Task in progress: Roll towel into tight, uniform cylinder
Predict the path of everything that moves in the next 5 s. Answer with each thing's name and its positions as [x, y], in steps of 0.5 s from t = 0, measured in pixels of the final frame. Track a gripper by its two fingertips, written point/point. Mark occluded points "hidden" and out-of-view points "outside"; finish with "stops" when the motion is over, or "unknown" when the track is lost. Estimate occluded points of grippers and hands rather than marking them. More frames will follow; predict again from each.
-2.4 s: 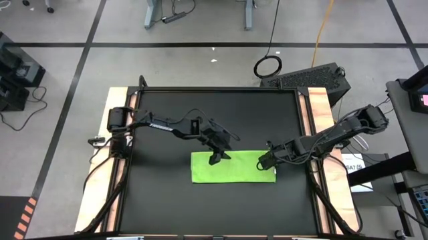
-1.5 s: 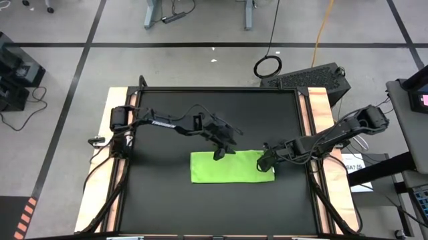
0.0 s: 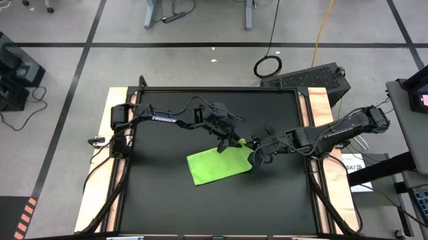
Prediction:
green towel: [221, 163] [221, 163] [219, 164] [216, 166] [215, 167] [219, 160] [235, 101] [235, 118] [233, 133] [233, 144] [232, 151]
left gripper: [233, 146]/[241, 145] [237, 147]/[243, 146] [238, 150]/[240, 149] [231, 155]/[233, 154] [230, 158]/[232, 156] [228, 143]/[230, 142] [230, 89]/[232, 87] [225, 122]/[227, 121] [221, 155]/[223, 154] [218, 172]/[220, 170] [216, 181]/[218, 178]
right gripper: [247, 148]/[245, 144] [247, 149]/[245, 145] [254, 154]/[257, 144] [245, 162]/[248, 150] [238, 167]/[239, 163] [244, 150]/[245, 148] [252, 104]/[253, 101] [248, 129]/[249, 126] [248, 158]/[249, 156] [250, 169]/[251, 167] [247, 178]/[247, 175]

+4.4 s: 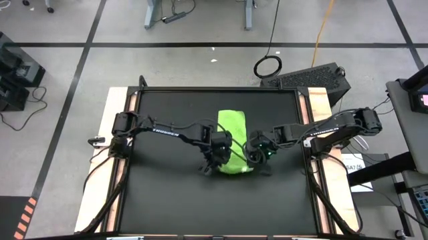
green towel: [233, 143] [232, 151] [232, 151] [232, 151] [232, 151] [233, 151] [234, 156] [235, 158] [234, 159] stops
left gripper: [218, 170]/[220, 168] [216, 181]/[218, 178] [217, 182]/[219, 180] [218, 184]/[220, 181] [219, 185]/[221, 182] [219, 185]/[221, 183] [219, 190]/[221, 187] [220, 192]/[222, 190] [220, 194]/[222, 192] [220, 196]/[222, 194] [220, 198]/[222, 192]
right gripper: [251, 167]/[251, 165] [247, 177]/[247, 174] [244, 182]/[244, 179] [240, 186]/[240, 184] [240, 188]/[240, 185] [241, 187]/[241, 185] [244, 191]/[245, 188] [248, 193]/[249, 190] [251, 195]/[251, 191] stops

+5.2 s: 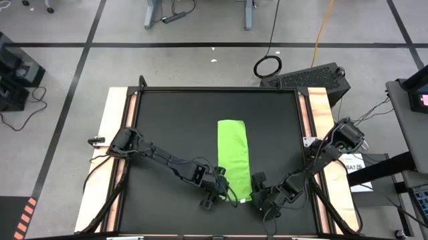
green towel: [234, 161] [234, 161] [234, 162] [233, 164] [231, 166] stops
left gripper: [221, 199]/[222, 190] [219, 201]/[220, 189] [221, 202]/[223, 191] [223, 201]/[224, 196] [222, 203]/[223, 201] [222, 202]/[223, 200] [222, 204]/[223, 202] [221, 205]/[223, 203] [221, 205]/[222, 203] [221, 204]/[222, 202] [221, 199]/[222, 197]
right gripper: [250, 196]/[250, 194] [250, 196]/[250, 194] [250, 197]/[250, 195] [251, 199]/[251, 194] [250, 203]/[250, 192] [246, 203]/[247, 194] [246, 202]/[246, 197] [250, 203]/[250, 198] [251, 201]/[250, 192] [244, 189]/[243, 183] [237, 174]/[237, 171]

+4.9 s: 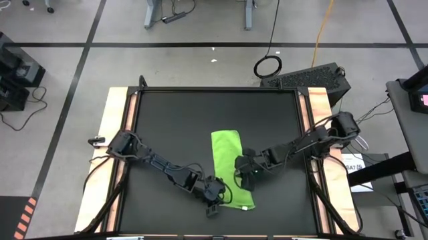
green towel: [231, 171] [232, 159] [231, 144] [231, 143] [230, 144] [230, 143] [229, 143] [229, 144] [228, 145] stops
left gripper: [221, 202]/[223, 200] [220, 189]/[221, 187] [212, 170]/[213, 168] [211, 170]/[212, 168] [209, 171]/[210, 169] [209, 170]/[210, 168] [209, 171]/[211, 168] [209, 172]/[211, 169] [209, 174]/[211, 169] [208, 177]/[211, 169] [206, 182]/[210, 168]
right gripper: [237, 177]/[237, 174] [237, 162]/[237, 159] [236, 147]/[236, 145] [236, 146]/[237, 143] [237, 154]/[237, 149] [236, 174]/[236, 166] [236, 185]/[235, 175] [235, 184]/[235, 176] stops

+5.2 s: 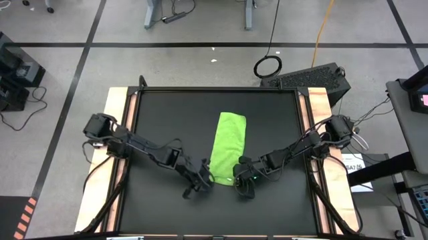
green towel: [227, 149] [227, 149] [227, 149] [227, 149] [226, 149] [226, 149] [225, 149] [226, 151] [227, 154] stops
left gripper: [205, 183]/[210, 167] [208, 181]/[212, 168] [209, 180]/[212, 170] [209, 177]/[211, 174] [208, 177]/[210, 174] [207, 176]/[208, 173] [206, 174]/[207, 171] [206, 173]/[207, 171] [205, 173]/[208, 169] [204, 172]/[209, 166] [202, 169]/[211, 161]
right gripper: [233, 181]/[234, 178] [233, 181]/[234, 178] [233, 181]/[234, 178] [233, 181]/[234, 178] [235, 183]/[235, 176] [236, 186]/[236, 175] [234, 190]/[235, 177] [232, 190]/[234, 179] [230, 189]/[233, 181] [232, 190]/[234, 186] [233, 191]/[234, 188]

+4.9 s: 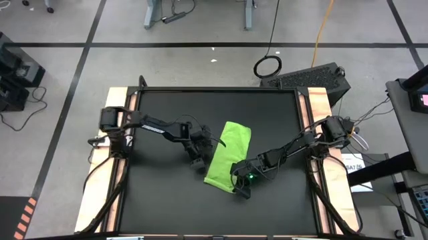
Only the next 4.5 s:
left gripper: [202, 167]/[211, 159] [203, 174]/[210, 165] [203, 181]/[210, 171] [207, 181]/[211, 175] [210, 178]/[212, 175] stops
right gripper: [233, 191]/[234, 188] [233, 191]/[234, 188] [233, 191]/[234, 188] [232, 190]/[234, 188] [234, 185]/[235, 179] [236, 185]/[236, 175] [237, 189]/[235, 177] [234, 190]/[234, 181] [234, 188]/[235, 183] [235, 189]/[236, 187]

